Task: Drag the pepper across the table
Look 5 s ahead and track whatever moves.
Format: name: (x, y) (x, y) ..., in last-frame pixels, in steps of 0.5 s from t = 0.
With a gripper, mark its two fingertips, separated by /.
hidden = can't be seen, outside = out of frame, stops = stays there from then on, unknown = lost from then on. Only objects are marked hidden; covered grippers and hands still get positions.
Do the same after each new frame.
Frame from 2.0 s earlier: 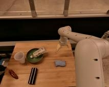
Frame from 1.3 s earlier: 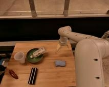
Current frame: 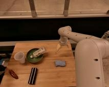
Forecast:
robot's right gripper: (57, 51)/(66, 48) (54, 49)/(63, 45) (43, 52)/(51, 45) (41, 53)/(49, 46) (40, 54)/(47, 46) (29, 60)/(35, 49) (26, 62)/(33, 51) (21, 62)/(26, 51) (12, 66)/(18, 54) (12, 66)/(18, 55) (13, 67)/(18, 55)

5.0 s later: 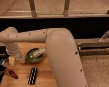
robot's right gripper: (13, 67)/(18, 55) (14, 69)/(19, 58) (14, 73)/(20, 62) (12, 76)/(19, 65) (9, 78)/(15, 66) (7, 79)/(13, 66) (6, 79)/(12, 66) (6, 80)/(12, 68) (5, 82)/(12, 69) (6, 82)/(13, 69) (7, 81)/(14, 69)

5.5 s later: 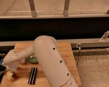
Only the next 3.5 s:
dark red pepper: (13, 74) (13, 73) (14, 74) (14, 70) (17, 68) (26, 69) (33, 66) (38, 66)
robot's right gripper: (8, 80)/(15, 69) (11, 77)/(14, 72) (12, 76)/(13, 73) (12, 71)/(13, 69) (15, 70)/(16, 68) (24, 71)/(25, 69) (31, 68)/(33, 66) (37, 67)/(38, 65)

